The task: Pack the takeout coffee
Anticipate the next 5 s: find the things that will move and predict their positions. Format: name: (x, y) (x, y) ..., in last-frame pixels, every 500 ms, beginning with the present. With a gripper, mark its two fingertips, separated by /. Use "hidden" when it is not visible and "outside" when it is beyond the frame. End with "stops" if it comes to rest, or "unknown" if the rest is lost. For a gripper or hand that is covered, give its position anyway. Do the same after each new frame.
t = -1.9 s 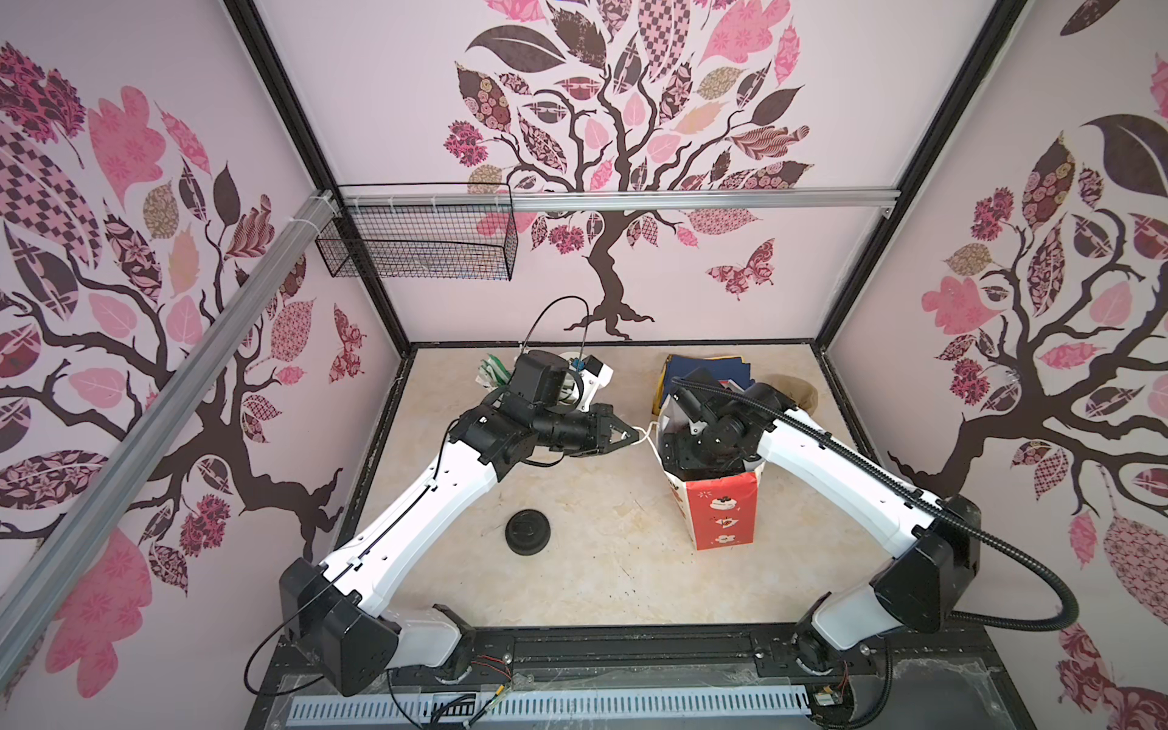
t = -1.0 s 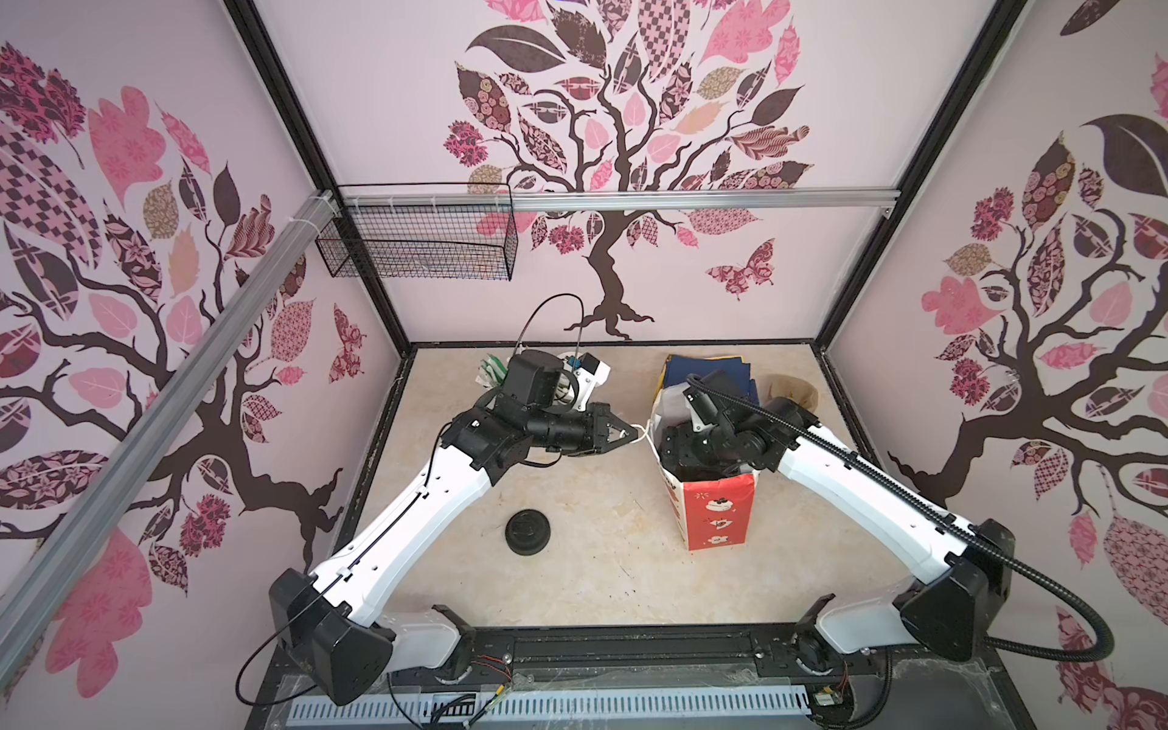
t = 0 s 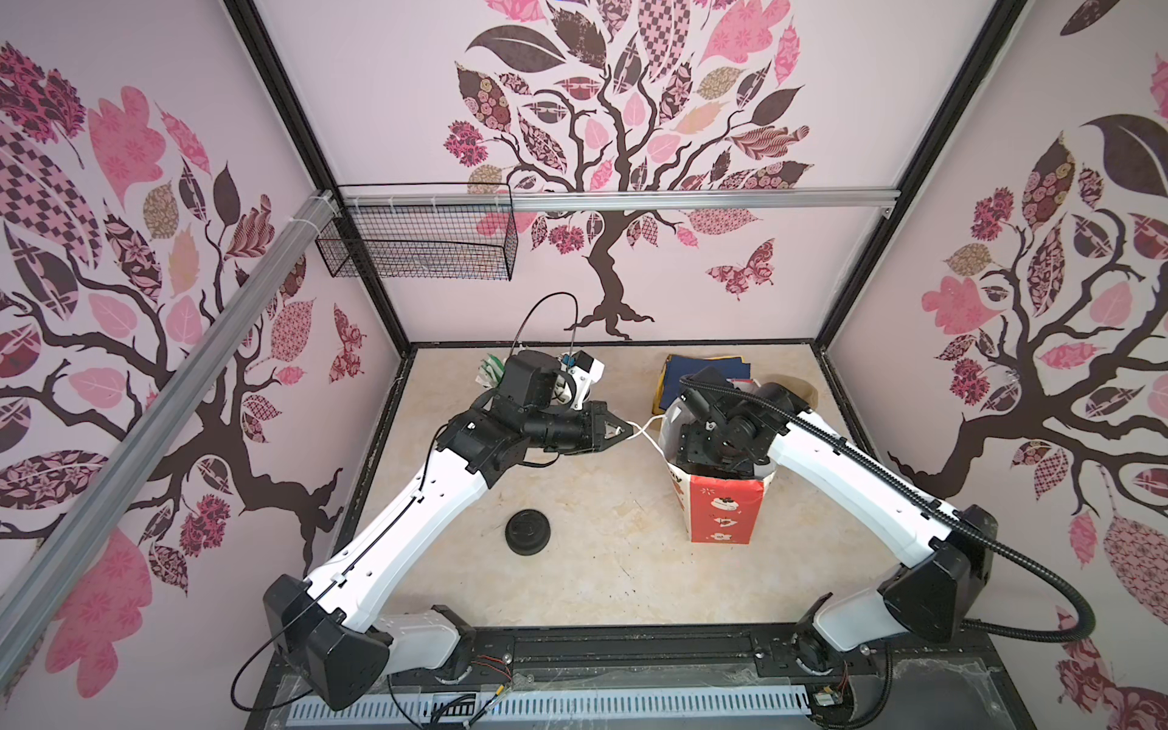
left gripper: (633, 427)/(633, 433) (645, 426)/(645, 432) (657, 425)/(657, 431) (673, 442)/(670, 453) (679, 442)/(673, 456) (678, 441)/(673, 456) (678, 440)/(672, 455) (677, 440)/(672, 454) (668, 440)/(662, 453) (666, 443)/(660, 454) (662, 447)/(656, 456)

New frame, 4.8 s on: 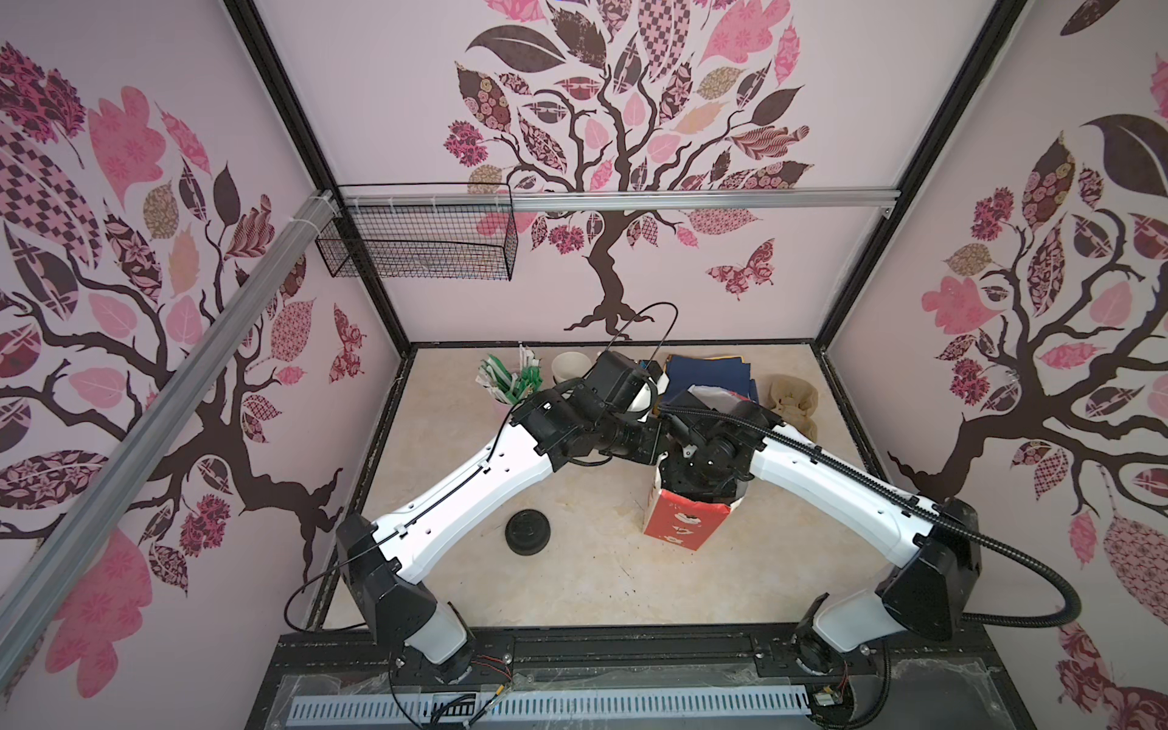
coffee cup with black lid: hidden hidden (690, 471) (683, 463) (670, 456) stops
left gripper: (664, 445)/(659, 454) (659, 449)/(653, 458) (653, 454)/(648, 464) (650, 458)/(645, 465) (654, 449)/(647, 461) (656, 426)/(648, 444) (595, 394)/(589, 408) (535, 381)/(525, 392) (519, 380)/(510, 391) (506, 380)/(497, 391) (509, 383)/(500, 392)
right gripper: (681, 484)/(717, 489) (679, 478)/(719, 485) (673, 462)/(704, 476) (683, 410)/(692, 431) (737, 399)/(738, 422) (728, 410)/(732, 431) (741, 389)/(743, 411) (744, 375)/(746, 399) (739, 372)/(742, 395) stops

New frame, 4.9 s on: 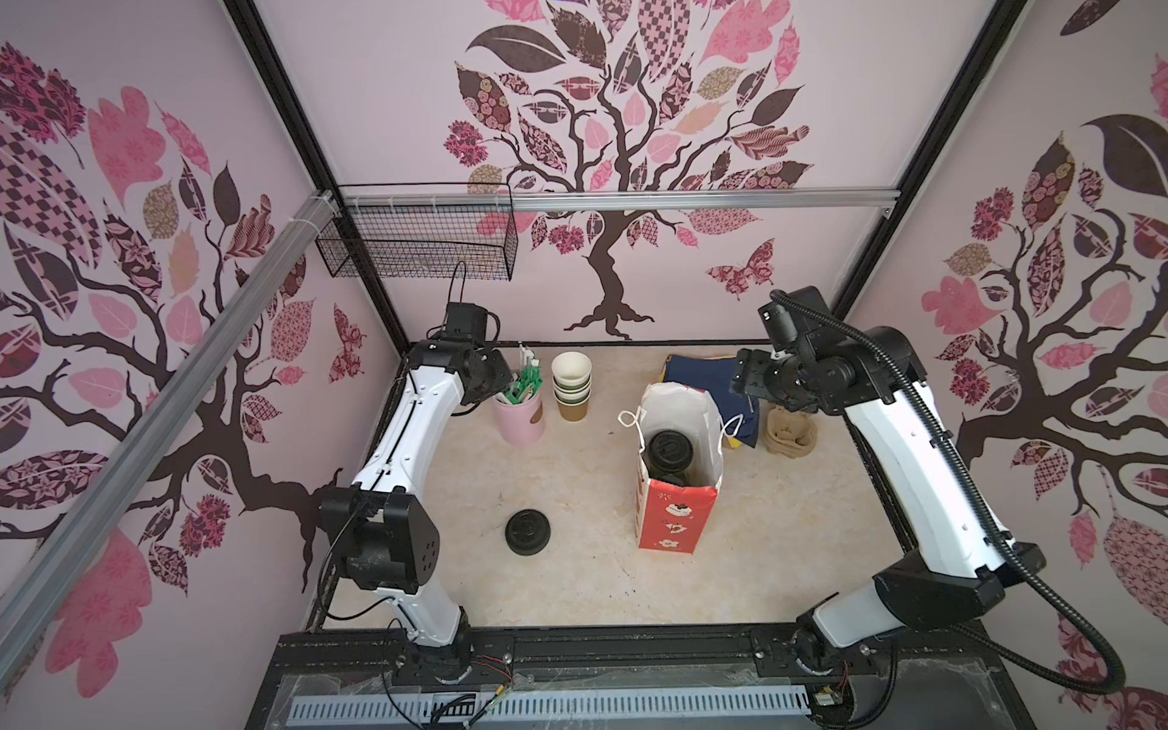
white wrapped straw: (506, 398) (506, 398) (507, 396) (508, 391) (502, 388) (504, 397) (524, 416) (537, 433) (560, 443) (608, 448) (657, 453)
right gripper: (735, 369)/(739, 391) (735, 370)/(739, 392) (735, 371)/(739, 393) (734, 366)/(737, 388) (686, 359)/(694, 381) (586, 392)/(607, 414) (534, 430)/(556, 450) (521, 416)/(535, 430) (540, 414)/(548, 422) (597, 414)/(604, 422) (655, 414)/(661, 422)

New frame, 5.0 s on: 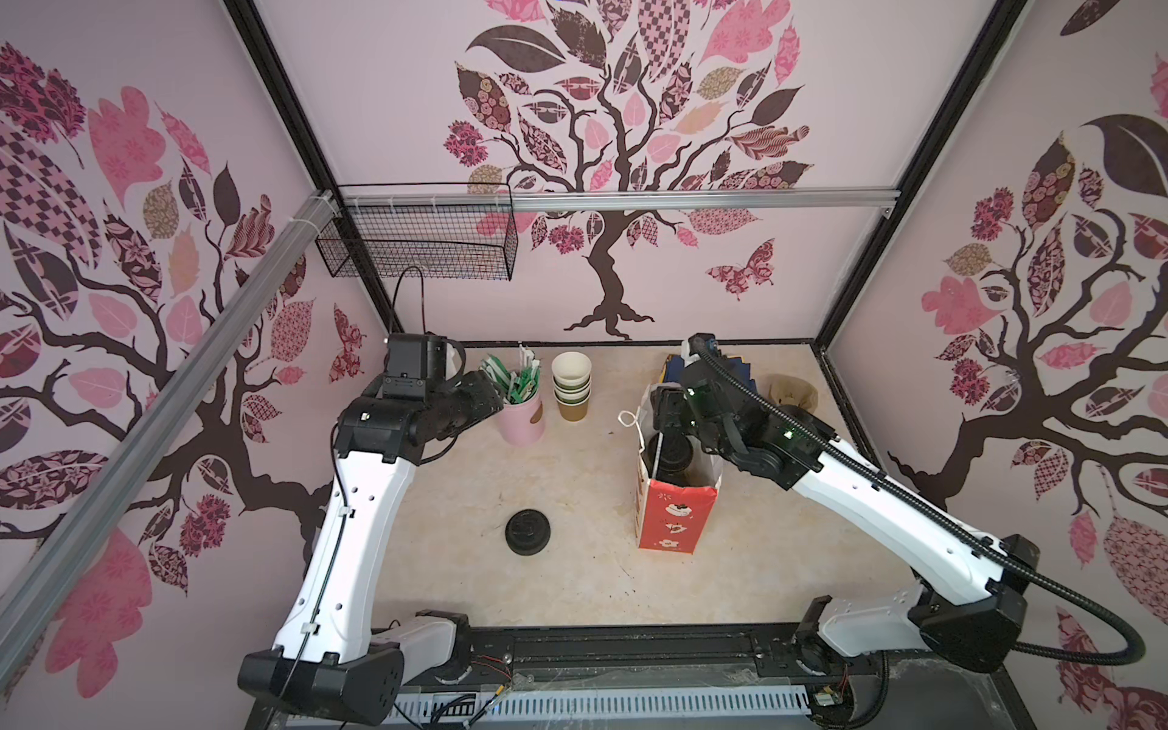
green wrapped straw: (516, 392) (516, 392) (516, 392) (515, 392) (506, 390) (531, 419) (571, 453) (596, 460) (619, 457) (642, 454) (650, 451)
left gripper: (504, 392)/(498, 405) (522, 388)/(513, 399) (524, 382)/(515, 392) (519, 384)/(514, 390) (498, 380)/(494, 387) (503, 402)/(500, 411) (528, 426)/(523, 437) (541, 424)/(535, 436) (547, 412)/(540, 425) (553, 399)/(544, 415) (565, 394)/(555, 410)
right gripper: (655, 414)/(661, 422) (707, 364)/(714, 391) (712, 374)/(717, 400) (708, 374)/(715, 401) (681, 377)/(697, 409) (604, 411)/(630, 438) (552, 442)/(567, 459) (564, 445)/(570, 457) (599, 437)/(606, 448) (634, 430)/(641, 440) (689, 413)/(696, 427)

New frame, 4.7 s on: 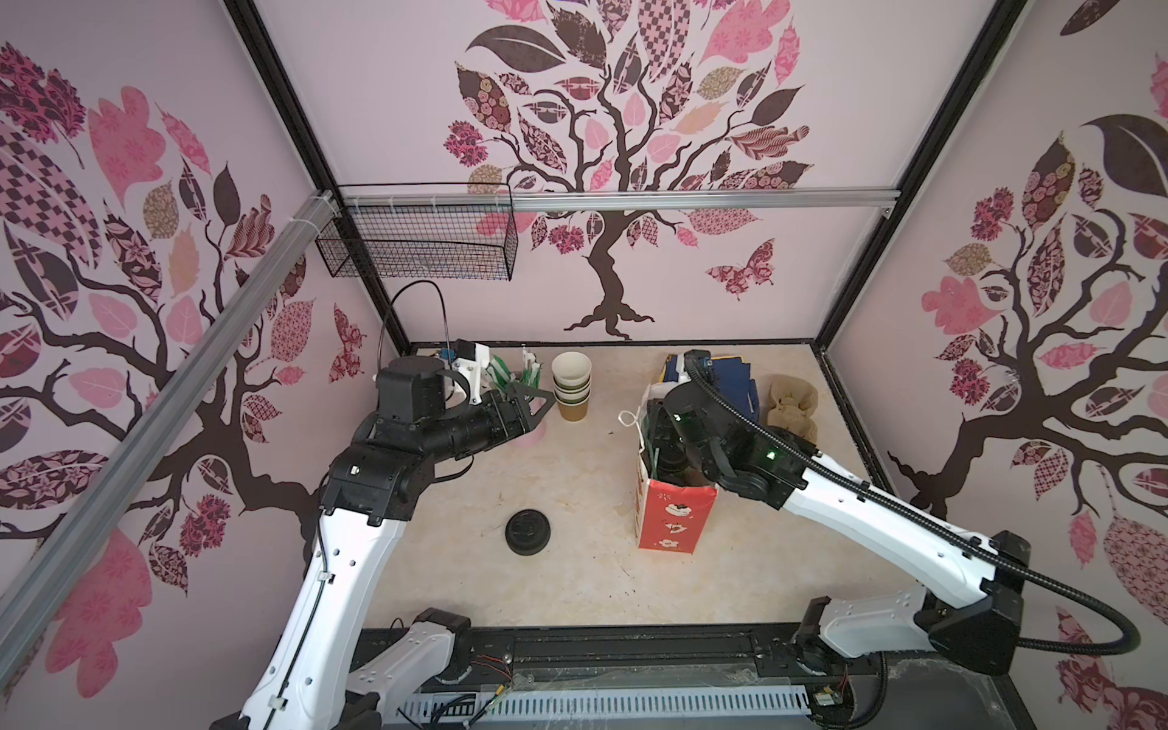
blue napkin: (710, 396) (710, 396) (710, 396) (710, 396) (710, 396) (711, 396) (715, 397) (718, 398) (719, 398) (740, 379) (821, 310)
left gripper: (555, 394)/(546, 411) (572, 393)/(562, 409) (585, 392)/(574, 408) (589, 391)/(579, 407) (590, 391)/(579, 407) (591, 391)/(580, 407) (589, 391)/(578, 407) (588, 390)/(577, 407) (586, 388)/(576, 404) (590, 387)/(581, 401) (626, 387)/(619, 400)
right gripper: (648, 427)/(655, 436) (716, 404)/(724, 420) (751, 388)/(760, 406) (743, 383)/(754, 400) (741, 384)/(752, 398) (743, 386)/(751, 396) (752, 387)/(758, 395) (758, 391)/(762, 396) (754, 398)/(759, 403) (767, 377)/(772, 383) (818, 297)/(821, 305)

